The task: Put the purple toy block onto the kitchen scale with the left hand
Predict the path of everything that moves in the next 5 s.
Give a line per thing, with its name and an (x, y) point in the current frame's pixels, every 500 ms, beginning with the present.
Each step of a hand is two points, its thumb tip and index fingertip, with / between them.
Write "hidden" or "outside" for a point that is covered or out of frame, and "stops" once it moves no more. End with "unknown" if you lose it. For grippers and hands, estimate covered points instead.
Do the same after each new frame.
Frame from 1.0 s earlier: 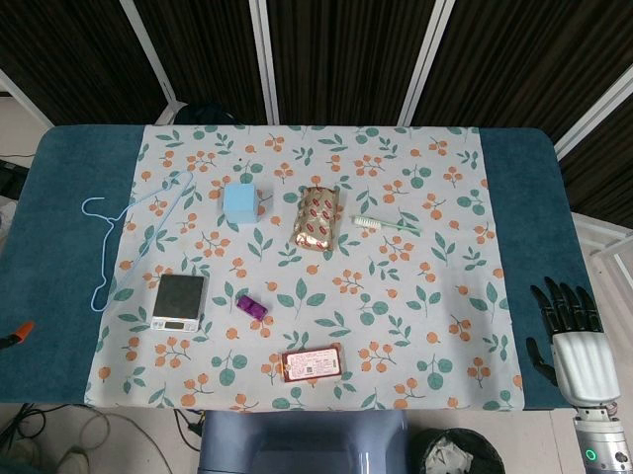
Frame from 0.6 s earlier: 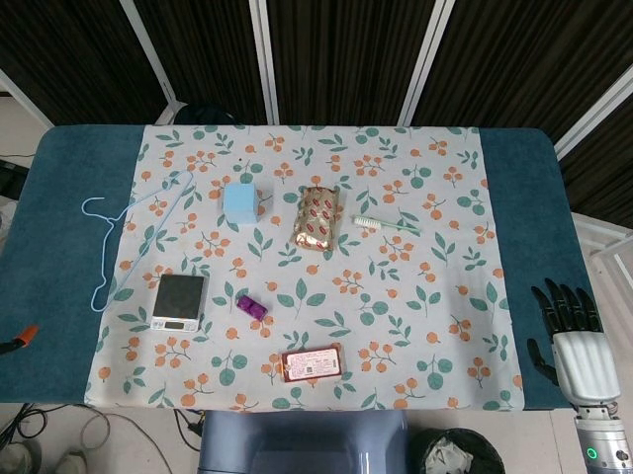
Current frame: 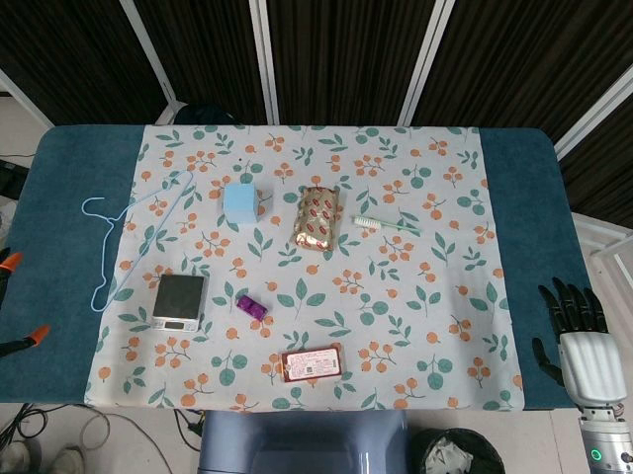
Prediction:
purple toy block: (251, 307) (251, 307) (251, 307) (251, 307) (251, 307) (251, 306) (250, 303) (217, 293) (186, 294) stops
left robot hand: (46, 328)/(19, 255) (118, 305)/(133, 235) (195, 314)/(228, 259) (229, 322)/(260, 278) (244, 324)/(271, 291) (243, 320)/(268, 293) (243, 317)/(266, 291) (214, 307)/(230, 280) (185, 307)/(198, 279) (180, 307)/(193, 279) (176, 310)/(200, 260)

